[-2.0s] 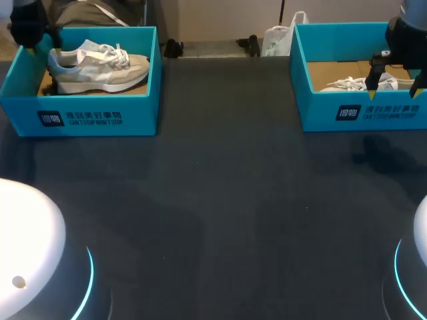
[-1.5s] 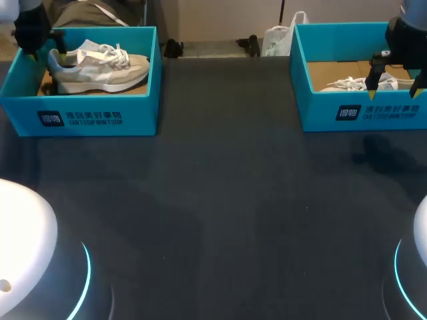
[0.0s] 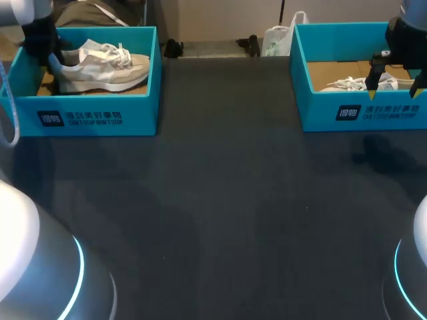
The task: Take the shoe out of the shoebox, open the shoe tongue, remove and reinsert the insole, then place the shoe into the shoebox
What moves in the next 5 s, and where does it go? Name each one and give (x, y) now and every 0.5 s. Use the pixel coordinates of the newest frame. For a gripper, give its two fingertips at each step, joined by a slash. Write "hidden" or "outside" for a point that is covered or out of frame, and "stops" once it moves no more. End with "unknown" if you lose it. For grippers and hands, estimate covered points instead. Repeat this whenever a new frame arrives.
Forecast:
beige and white sneaker: (99, 68) (97, 58) (82, 35) (65, 15) (65, 13) (68, 14) (82, 26) (96, 38) (108, 47) (113, 47) (118, 47)
robot's left gripper: (60, 72)/(51, 73) (55, 63)/(49, 63) (37, 40)/(31, 40) (17, 20)/(11, 19) (12, 15)/(6, 14) (16, 17)/(10, 17) (23, 20)/(16, 20) (38, 37)/(31, 36) (53, 50)/(46, 48) (55, 52)/(48, 51) (56, 52)/(49, 51)

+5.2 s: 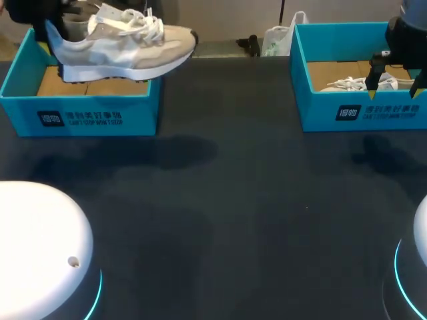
beige and white sneaker: (120, 47) (140, 65) (163, 83) (189, 101) (207, 122) (225, 142) (241, 163) (239, 179) (233, 190) (230, 193) (230, 194)
robot's left gripper: (61, 54)/(53, 54) (76, 69)/(68, 69) (98, 88)/(91, 88) (126, 105)/(119, 104) (152, 120)/(145, 120) (169, 137)/(161, 136) (176, 161)/(169, 160) (179, 178)/(173, 177) (174, 189)/(167, 188) (173, 194)/(166, 193) (186, 193)/(157, 190)

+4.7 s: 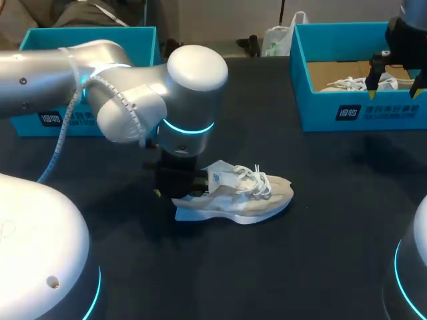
robot's left gripper: (175, 195)/(162, 194) (190, 189)/(154, 186) (184, 167)/(146, 170) (166, 151)/(130, 167) (162, 153)/(126, 169) (144, 145)/(114, 170) (127, 148)/(107, 178) (113, 158)/(101, 188) (109, 169)/(99, 199) (110, 172)/(102, 201) (129, 182)/(123, 211)

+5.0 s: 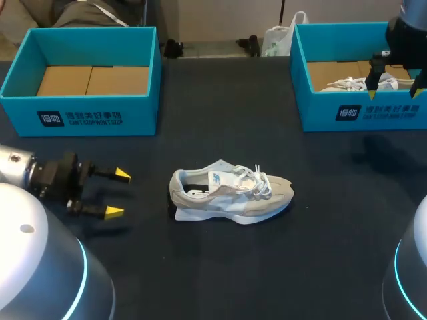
robot's left gripper: (129, 182)/(123, 211) (150, 181)/(145, 209) (156, 180)/(152, 208) (161, 182)/(158, 211) (176, 181)/(172, 210) (187, 184)/(184, 212) (195, 185)/(192, 213) (196, 188)/(194, 213) stops

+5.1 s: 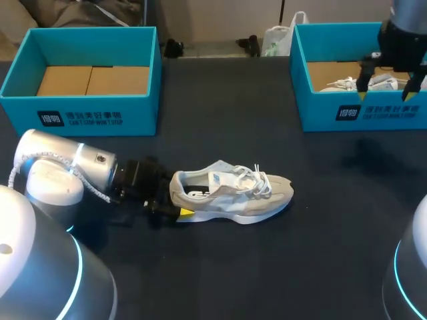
robot's right gripper: (361, 101)/(399, 101) (325, 117)/(364, 117) (285, 132)/(325, 132) (244, 152)/(283, 153) (215, 162)/(255, 161) (205, 167)/(243, 165) (201, 172)/(238, 167) (201, 181)/(236, 174) (203, 188)/(237, 180) (211, 193)/(243, 184) (226, 190)/(253, 181)

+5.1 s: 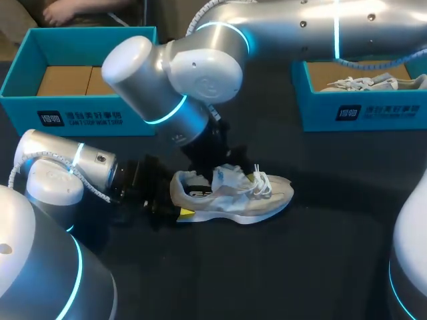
robot's right gripper: (228, 189)/(252, 181) (241, 179)/(243, 179) (261, 178)/(262, 178) (273, 179)/(274, 179) (279, 182)/(293, 180) (290, 183)/(304, 182) (290, 177)/(305, 175) (278, 162)/(312, 155) (268, 143)/(303, 130) (250, 132)/(282, 109) (233, 138)/(254, 106)

